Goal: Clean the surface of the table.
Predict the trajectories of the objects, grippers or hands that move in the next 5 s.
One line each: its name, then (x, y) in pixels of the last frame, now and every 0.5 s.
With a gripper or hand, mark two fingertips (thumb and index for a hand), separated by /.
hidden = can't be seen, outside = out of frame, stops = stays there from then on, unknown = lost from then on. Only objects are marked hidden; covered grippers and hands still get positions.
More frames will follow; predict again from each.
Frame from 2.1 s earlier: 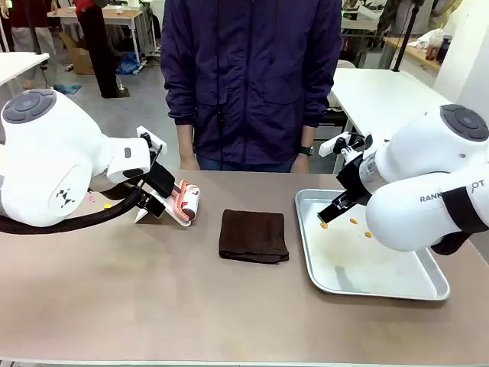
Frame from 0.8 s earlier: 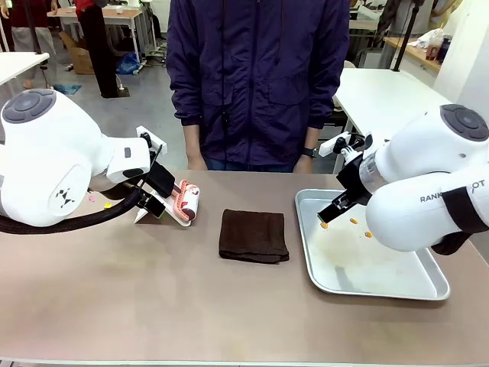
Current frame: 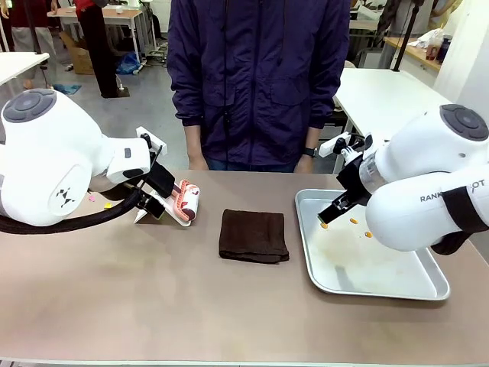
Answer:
robot's left gripper: (159, 217)/(133, 200) (157, 241)/(128, 230) (124, 176)/(98, 190) outside outside outside outside (45, 149)/(46, 178) (98, 148)/(80, 172) (133, 151)/(109, 170) (142, 163)/(119, 180)
robot's right gripper: (345, 201)/(320, 218) (358, 234)/(331, 243) (384, 240)/(367, 223) (469, 214)/outside outside outside outside (407, 194)/(404, 161) (325, 190)/(299, 168) (292, 206)/(264, 185) (288, 219)/(260, 200)

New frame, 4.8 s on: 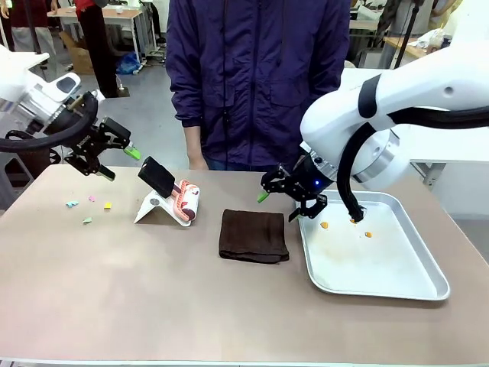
pink lint roller with black handle: (172, 190) (172, 190) (172, 190) (172, 190) (172, 190) (172, 190) (172, 190) (173, 190) (173, 187) (168, 176) (129, 168)
dark brown cloth: (254, 236) (254, 236) (254, 236) (254, 236) (254, 236) (253, 236) (252, 237) (251, 237) (249, 237) (247, 234) (281, 218)
robot's left gripper: (139, 159)/(116, 177) (141, 162)/(118, 180) (147, 162)/(124, 179) (158, 161)/(134, 179) (168, 162)/(144, 180) (161, 176)/(154, 180) (161, 180)/(158, 181) (162, 179)/(156, 183) (162, 177)/(156, 181) (158, 164)/(153, 169) (101, 154)/(101, 160)
robot's right gripper: (287, 219)/(260, 199) (288, 220)/(261, 201) (287, 230)/(257, 214) (286, 231)/(254, 221) (285, 235)/(253, 225) (271, 233)/(262, 230) (266, 231)/(265, 230) (267, 230)/(262, 229) (266, 230)/(262, 229) (250, 218)/(246, 216) (277, 197)/(275, 193)

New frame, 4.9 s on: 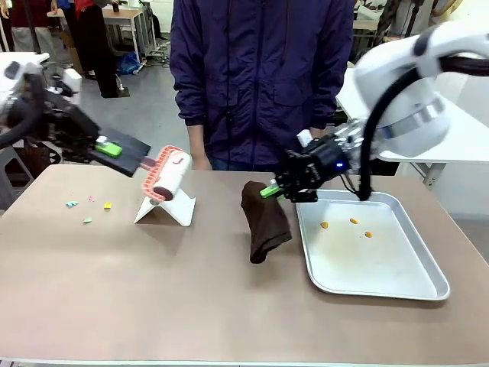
pink lint roller with black handle: (145, 164) (64, 180) (20, 194) (4, 203) (3, 204) (3, 205) (3, 205) (3, 205) (3, 205) (9, 212) (16, 202)
dark brown cloth: (265, 220) (346, 211) (405, 209) (440, 209) stops
hand on the left: (212, 174)/(205, 185) (211, 174)/(204, 185) (210, 175)/(204, 185) (211, 175)/(204, 186) (211, 175)/(204, 186) (211, 175)/(204, 186) (175, 156)/(166, 167) (131, 157)/(112, 178) stops
robot's left gripper: (118, 155)/(117, 160) (18, 166)/(23, 174) outside outside outside outside outside outside outside outside outside
robot's right gripper: (266, 201)/(264, 196) (341, 190)/(341, 184) (428, 185)/(431, 179) (448, 194)/(452, 189) stops

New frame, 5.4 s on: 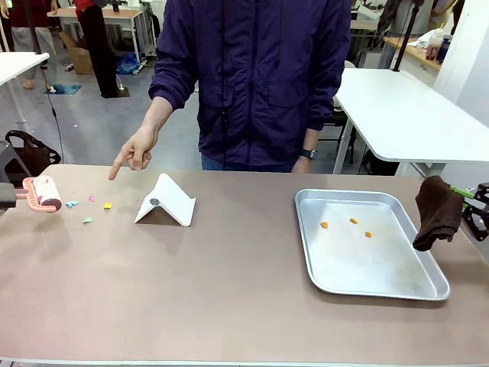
pink lint roller with black handle: (21, 195) (34, 208) (44, 205) (56, 202) (72, 199) (87, 196) (78, 181) (42, 183) (15, 226) (11, 240) (11, 240)
blue paper scrap: (72, 203) (72, 203) hidden hidden (95, 186) (119, 184) hidden (90, 162) (58, 202) (50, 216) (50, 216)
pink paper scrap: (92, 198) (92, 198) (92, 198) (92, 198) hidden hidden (101, 165) (86, 138) hidden hidden hidden
green paper scrap: (87, 220) (87, 220) (87, 220) (87, 220) hidden (106, 203) (104, 188) (61, 196) (12, 247) (5, 263) (5, 263)
hand on the left: (129, 158)/(111, 180) (129, 158)/(110, 180) (138, 156)/(121, 174) (176, 154)/(171, 159) (193, 176)/(186, 186) (190, 187)/(184, 197) (190, 182)/(183, 193) (202, 175)/(196, 186) (222, 174)/(216, 185) (222, 175)/(215, 185) (212, 175)/(205, 186)
hand on the right: (290, 178)/(296, 188) (290, 178)/(296, 188) (290, 178)/(296, 188) (287, 178)/(293, 188) (282, 178)/(288, 188) (290, 183)/(295, 193) (289, 182)/(295, 191) (293, 180)/(299, 190) (305, 180)/(311, 190) (305, 180)/(311, 190) (297, 179)/(303, 188)
robot's left gripper: outside (4, 206)/(2, 214) (17, 203)/(15, 210) (34, 200)/(32, 207) (52, 197)/(49, 204) (70, 194)/(67, 200) (69, 186)/(67, 192) (4, 175)/(9, 183) outside stops

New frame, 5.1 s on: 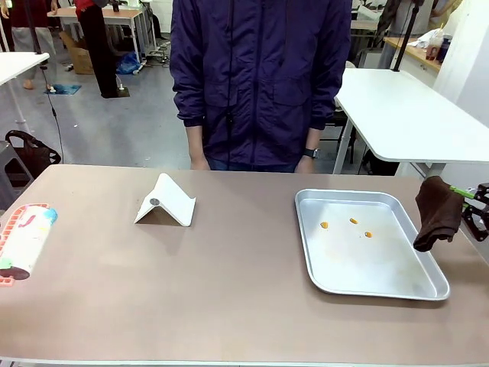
dark brown cloth: (439, 212) (439, 212) (414, 200) (398, 210) (399, 222) (386, 225) (374, 227) (360, 226) (342, 230) (335, 233) (348, 233)
robot's right gripper: (446, 196)/(450, 190) (446, 196)/(449, 191) (420, 185)/(420, 180) (390, 191)/(389, 186) (403, 206)/(399, 203) (375, 217)/(372, 214) (358, 221)/(355, 219) (343, 221)/(340, 218) (322, 223)/(320, 221) (314, 228)/(312, 225) (321, 226)/(319, 223)

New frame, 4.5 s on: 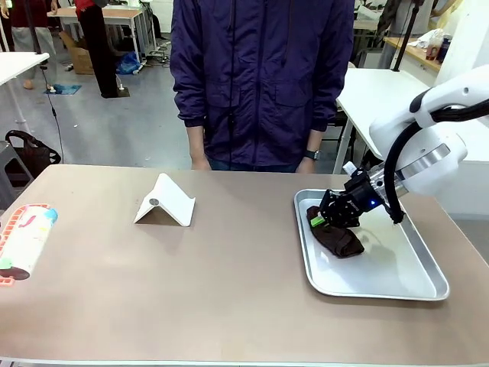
dark brown cloth: (335, 233) (348, 233) (356, 229) (347, 213) (338, 196) (355, 198) (390, 212) (401, 221) (400, 223) (398, 221) (396, 217)
robot's right gripper: (314, 228)/(312, 225) (321, 226)/(319, 223) (348, 224)/(346, 221) (357, 219)/(355, 216) (339, 192)/(339, 188) (364, 159)/(366, 154) (406, 182)/(408, 177) (405, 206)/(406, 200) stops

